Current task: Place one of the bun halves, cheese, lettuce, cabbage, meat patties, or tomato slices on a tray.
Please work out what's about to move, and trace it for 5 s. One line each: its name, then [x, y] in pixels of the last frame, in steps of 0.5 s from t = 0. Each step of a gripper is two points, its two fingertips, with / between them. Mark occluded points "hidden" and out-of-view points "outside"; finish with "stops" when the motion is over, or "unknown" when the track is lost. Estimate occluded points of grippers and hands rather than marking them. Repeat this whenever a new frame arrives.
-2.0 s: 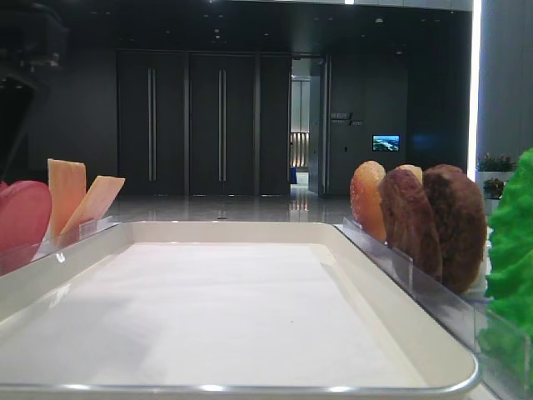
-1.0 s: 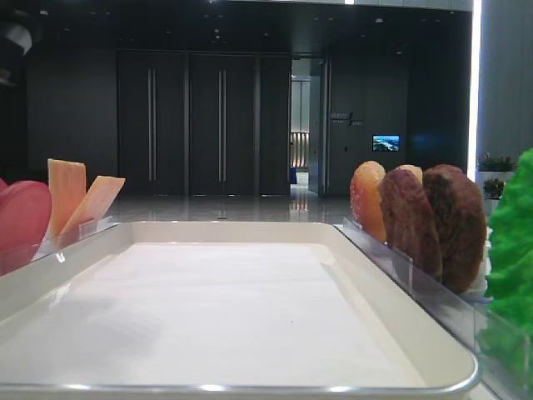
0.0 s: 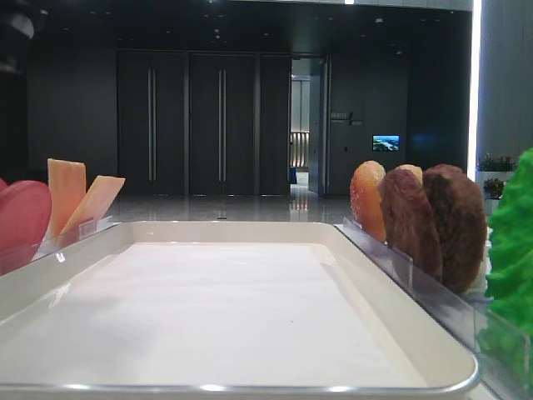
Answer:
toasted bun half: hidden hidden [28, 30] [89, 85] [156, 181] [185, 230] [201, 232] [195, 242] [189, 249] [194, 271] [187, 282]
robot's left gripper: outside outside outside [68, 58]/[86, 41] [144, 172]/[160, 157] [168, 214]/[182, 200] [182, 213]/[195, 198] [171, 226]/[186, 210] [167, 231]/[182, 216] [169, 255]/[184, 240] [151, 273]/[173, 252]

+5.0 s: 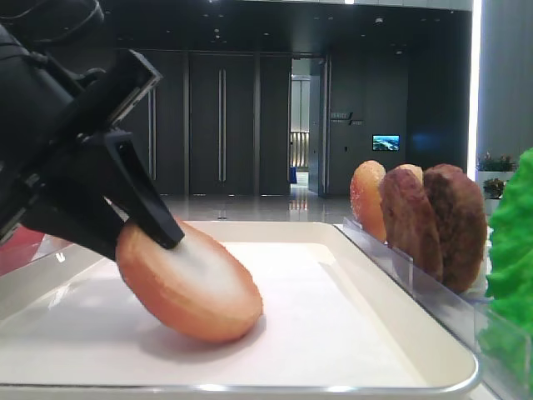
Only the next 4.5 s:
toasted bun half: [189, 279] [170, 310] [164, 319] stops
robot's left gripper: [156, 269]/[176, 249] [93, 258]/[146, 217] [115, 149]/[166, 106] outside/[6, 56] outside stops

